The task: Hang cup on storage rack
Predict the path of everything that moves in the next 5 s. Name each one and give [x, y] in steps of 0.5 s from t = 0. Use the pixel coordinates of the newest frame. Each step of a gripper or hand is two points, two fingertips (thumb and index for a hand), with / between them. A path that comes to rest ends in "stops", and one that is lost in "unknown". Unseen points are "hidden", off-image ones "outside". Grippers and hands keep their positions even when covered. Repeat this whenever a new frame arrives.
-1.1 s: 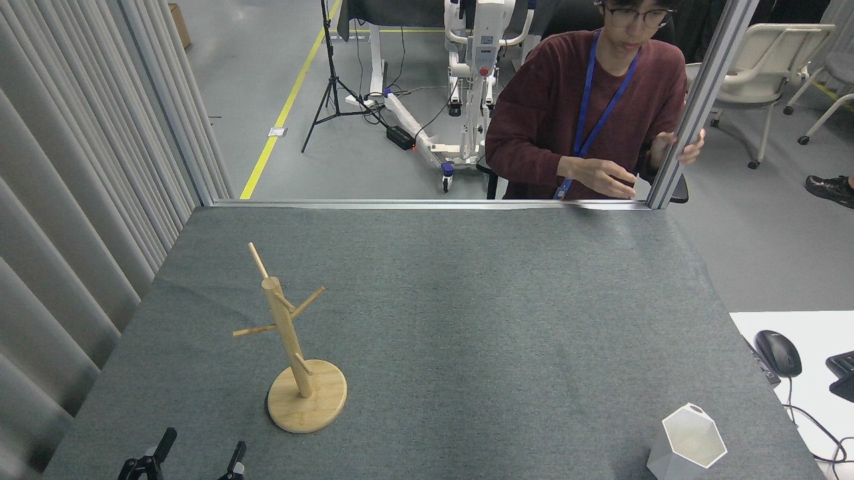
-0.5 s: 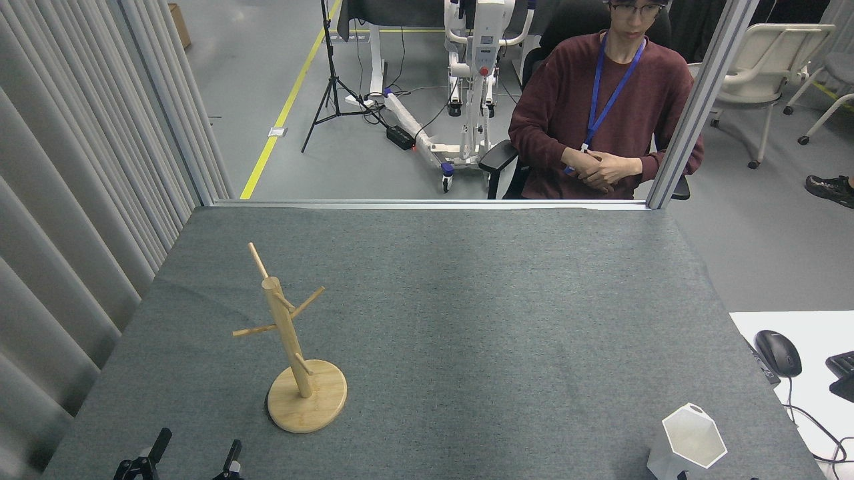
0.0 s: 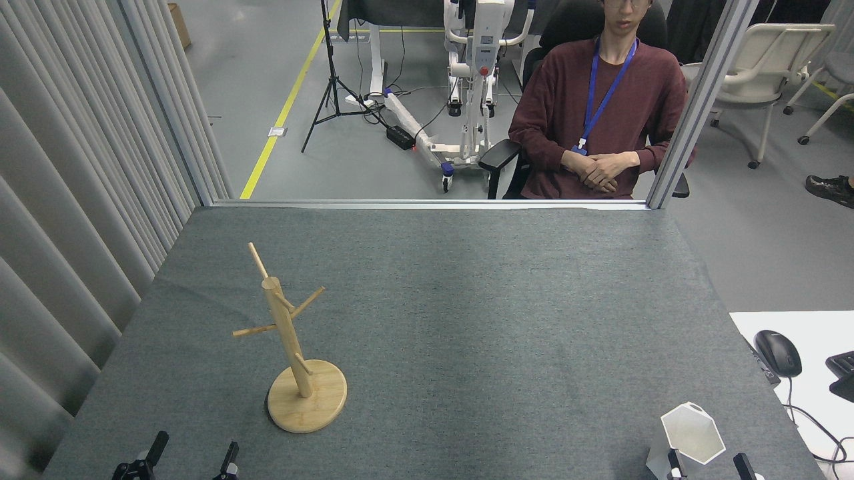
white hexagonal cup: [686, 445] [686, 441] [683, 439] [685, 428] [667, 401] [558, 390] [476, 405] [440, 426] [421, 441] stops
human hand on the left: [599, 161]/[617, 185] [602, 164]/[622, 188] [610, 159]/[627, 183] [614, 161]/[636, 185] stops
robot's left gripper: [170, 430]/[235, 439] [167, 431]/[232, 440] [164, 432]/[229, 441] [184, 423]/[248, 435] [340, 420]/[392, 460] [418, 427]/outside [418, 428]/outside [415, 426]/[462, 479] [414, 425]/[461, 478] [428, 429]/[454, 458] [427, 427]/[452, 456]
robot's right gripper: [733, 452]/[673, 451] [711, 442]/[653, 442] [693, 433]/[655, 433] [701, 421]/[666, 422] [693, 397]/[658, 400] [555, 382]/[521, 395] [479, 400]/[444, 420] [453, 422]/[418, 446] [429, 435]/[393, 463] [437, 434]/[387, 473] [451, 426]/[391, 470]

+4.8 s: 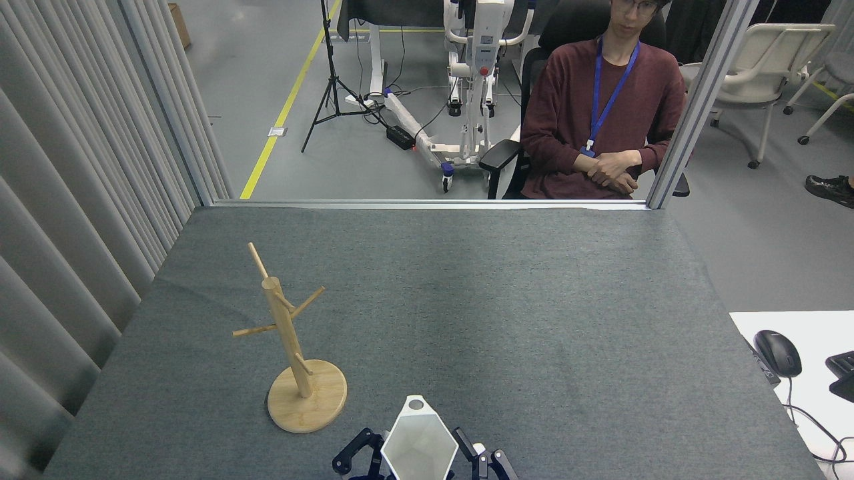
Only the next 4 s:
white hexagonal cup: [419, 444] [416, 442] [361, 428] [240, 381] [208, 353] [241, 359] [254, 366] [260, 361] [254, 357]
human hand on the right: [595, 157]/[588, 175] [595, 157]/[588, 175] [595, 157]/[588, 175] [595, 157]/[588, 175] [595, 157]/[588, 175] [595, 157]/[588, 175] [595, 157]/[588, 175] [594, 136]/[585, 149] [590, 81]/[576, 83]
robot's left gripper: [428, 429]/[454, 457] [425, 426]/[451, 455] [373, 409]/[402, 434] [217, 363]/[253, 375] [206, 328]/[241, 342] [238, 341]/[268, 360] [235, 344]/[282, 375] [240, 345]/[291, 378] [175, 407]/[238, 424]
robot's right gripper: [448, 431]/[389, 475] [477, 397]/[413, 437] [642, 404]/[582, 406] [640, 441]/[581, 452] [638, 439]/[580, 449] [636, 435]/[577, 445] [631, 431]/[573, 441] stops

